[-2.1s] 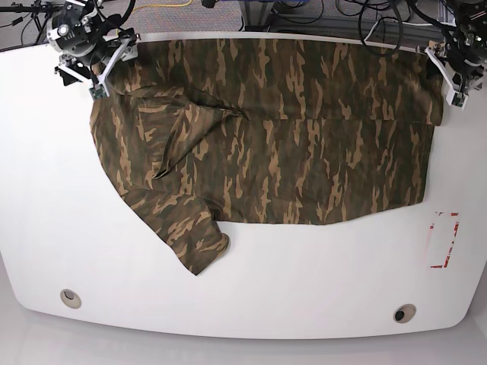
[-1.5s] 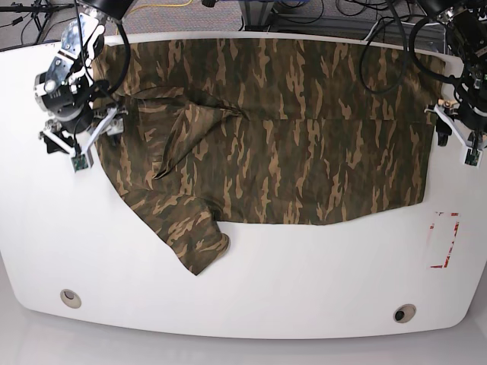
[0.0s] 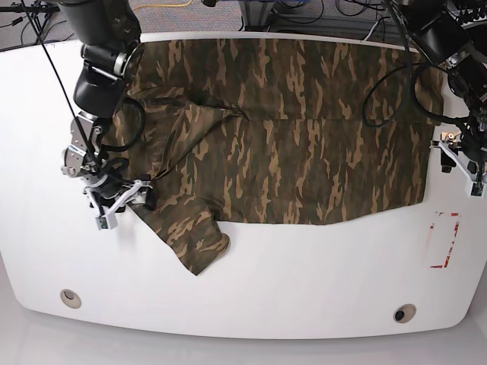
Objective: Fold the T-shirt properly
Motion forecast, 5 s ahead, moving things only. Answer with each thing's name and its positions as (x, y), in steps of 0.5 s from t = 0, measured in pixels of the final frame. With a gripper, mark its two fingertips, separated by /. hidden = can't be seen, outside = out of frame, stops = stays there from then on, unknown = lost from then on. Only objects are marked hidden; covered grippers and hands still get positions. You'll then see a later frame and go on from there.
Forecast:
camouflage T-shirt: (260, 135) (260, 135) (261, 135) (261, 134) (261, 133) (260, 132) (260, 131) (259, 118) (257, 102) (257, 95) (257, 95)
robot's left gripper: (468, 178)/(447, 175) (452, 186)/(432, 184) (446, 202)/(427, 204) (433, 204)/(409, 211) (402, 210)/(398, 210) (415, 219)/(412, 219) (419, 214)/(418, 214) (421, 195)/(421, 195) (423, 161)/(422, 161) (434, 148)/(422, 144) (445, 165)/(424, 157)
robot's right gripper: (151, 208)/(125, 208) (163, 205)/(141, 207) (147, 204)/(147, 204) (147, 204)/(146, 204) (147, 204)/(146, 204) (136, 207)/(135, 207) (117, 211)/(116, 212) (104, 175)/(103, 175) (120, 124)/(119, 125) (130, 117)/(116, 122) (139, 147)/(102, 158)

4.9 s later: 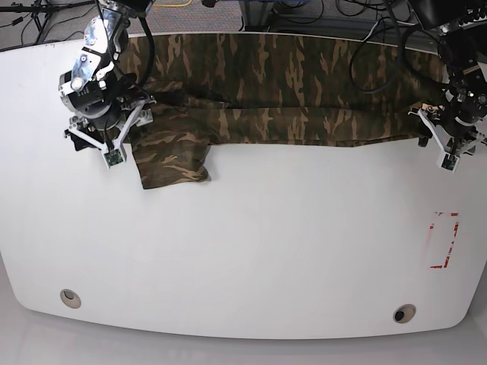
robot's left gripper: (443, 158)/(422, 150) (457, 173)/(435, 165) (460, 165)/(438, 157) (461, 165)/(439, 157) (456, 164)/(435, 156) (453, 155)/(432, 148) (450, 150)/(429, 143) (450, 150)/(429, 143) (450, 150)/(429, 143) (451, 148)/(430, 140) (435, 115)/(420, 109)
robot's right gripper: (140, 135)/(104, 146) (145, 182)/(111, 190) (164, 178)/(133, 184) (167, 180)/(147, 184) (159, 181)/(158, 181) (164, 171)/(163, 171) (216, 116)/(215, 116) (236, 84)/(235, 85) (233, 49)/(222, 68) (190, 78)/(179, 91) (165, 112)/(158, 117)

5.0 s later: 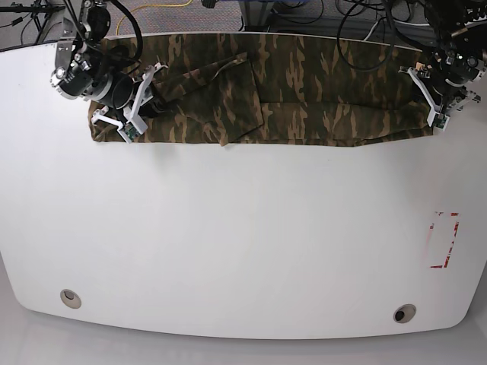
camouflage T-shirt: (263, 90) (263, 90) (263, 90) (263, 90) (263, 93) (258, 112) (252, 126) (248, 131) (245, 134) stops
robot's left gripper: (435, 115)/(420, 109) (433, 114)/(418, 109) (434, 120)/(419, 115) (434, 120)/(418, 114) (417, 114)/(403, 109) (413, 127)/(398, 122) (399, 149)/(385, 144) (414, 164)/(386, 155) (441, 156)/(416, 155) (428, 145)/(406, 147) (403, 150)/(381, 148)
robot's right gripper: (165, 112)/(158, 117) (162, 134)/(154, 139) (141, 92)/(134, 97) (136, 90)/(129, 94) (139, 92)/(132, 96) (134, 125)/(127, 128) (119, 148)/(112, 151) (115, 147)/(108, 150) (115, 146)/(108, 149) (117, 146)/(110, 148) (120, 146)/(113, 149)

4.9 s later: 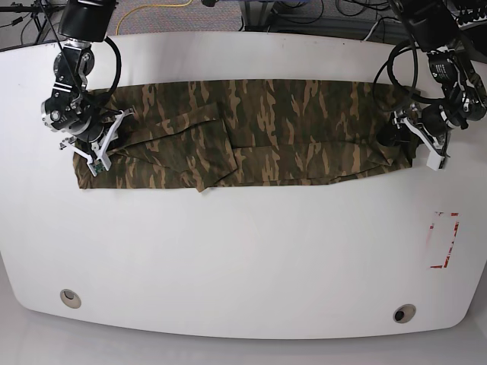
camouflage T-shirt: (246, 135) (245, 135) (240, 138) (222, 141) (208, 140) (204, 140) (205, 140) (205, 140) (207, 140) stops
robot's left gripper: (406, 149)/(384, 148) (394, 147)/(383, 146) (388, 154)/(385, 153) (326, 161)/(323, 158) (282, 160)/(279, 158) (259, 159)/(257, 156) (250, 173)/(233, 161) (239, 185)/(224, 171) (324, 175)/(308, 167) (287, 157)/(272, 146) (244, 137)/(234, 117)
robot's right gripper: (120, 146)/(113, 149) (120, 146)/(113, 149) (120, 146)/(113, 149) (120, 147)/(113, 149) (120, 146)/(114, 149) (123, 147)/(116, 149) (127, 147)/(120, 150) (127, 146)/(121, 148) (131, 145)/(124, 148) stops

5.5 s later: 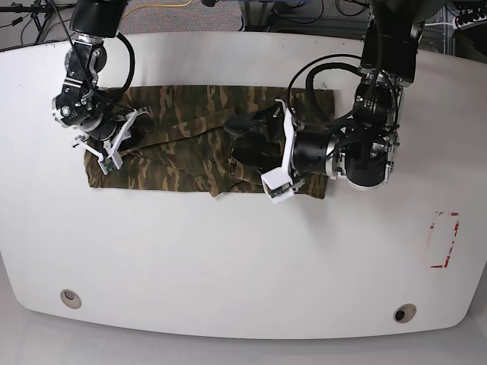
robot's left gripper: (235, 158)/(228, 133) (308, 188)/(295, 172) (302, 158)/(296, 153) (242, 126)/(238, 119) (262, 172)/(257, 165) (315, 169)/(309, 165) (315, 159)/(309, 156) (318, 159)/(313, 156) (327, 160)/(321, 156) stops
robot's right gripper: (134, 146)/(127, 148) (134, 146)/(127, 148) (134, 142)/(127, 145) (135, 142)/(128, 145) (134, 143)/(127, 146) (131, 158)/(124, 161) (110, 176)/(74, 180) (85, 164)/(53, 151) (92, 147)/(69, 132) (135, 146)/(109, 136) (158, 154)/(131, 148)

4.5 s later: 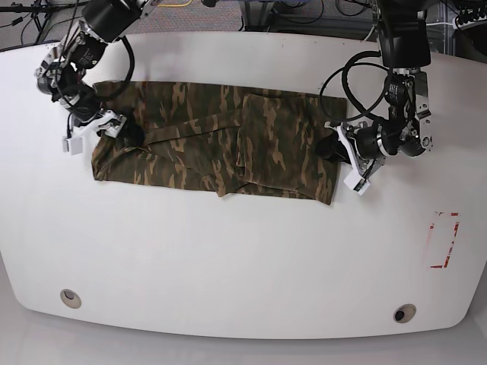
camouflage T-shirt: (218, 140) (219, 141) (220, 142) (227, 147) (243, 152) (254, 152) stops
robot's left gripper: (326, 160)/(321, 156) (326, 158)/(321, 155) (319, 156)/(313, 152) (308, 154)/(302, 151) (292, 155)/(286, 151) (293, 155)/(287, 151) (292, 155)/(286, 152) (293, 158)/(286, 154) (306, 165)/(293, 160) (340, 185)/(328, 181) (402, 192)/(390, 190)
robot's right gripper: (135, 146)/(109, 136) (158, 154)/(131, 148) (142, 157)/(140, 157) (156, 167)/(154, 168) (222, 174)/(220, 175) (257, 169)/(256, 170) (284, 158)/(276, 166) (304, 147)/(278, 180) (267, 143)/(241, 176) (249, 145)/(220, 174) (297, 112)/(273, 143)

